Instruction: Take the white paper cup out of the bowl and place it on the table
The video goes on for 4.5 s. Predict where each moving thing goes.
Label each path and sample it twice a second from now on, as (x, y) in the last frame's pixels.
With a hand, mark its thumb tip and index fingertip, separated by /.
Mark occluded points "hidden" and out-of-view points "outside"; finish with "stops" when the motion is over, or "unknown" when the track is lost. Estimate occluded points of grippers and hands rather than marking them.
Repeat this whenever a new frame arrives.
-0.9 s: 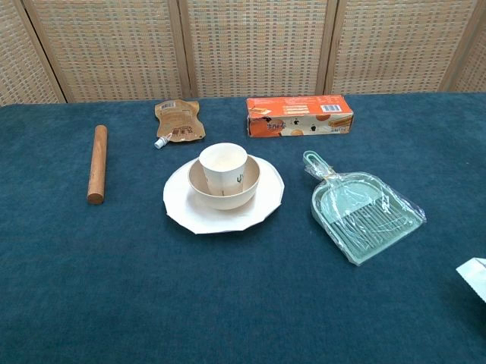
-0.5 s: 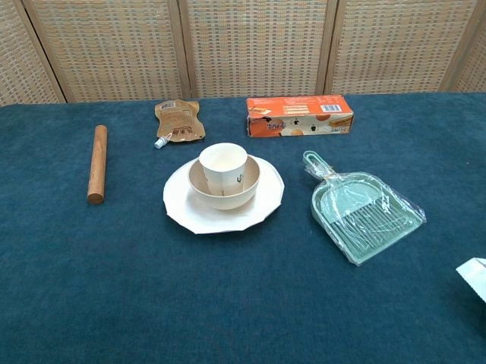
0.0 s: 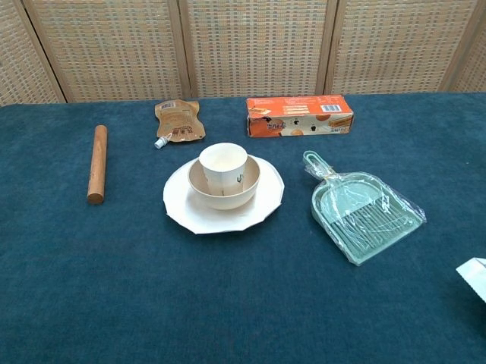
white paper cup: (224, 172) (224, 172) (224, 172) (226, 168) (226, 155) (169, 110) (138, 149) (124, 167) stops
five-fingered robot hand: outside (107, 146)/(150, 75) (180, 168)/(214, 124) (205, 172)/(231, 135) (217, 163)/(238, 130) (161, 118)/(182, 81) (130, 157)/(151, 123) (111, 173)/(142, 124) (91, 158)/(125, 89) outside

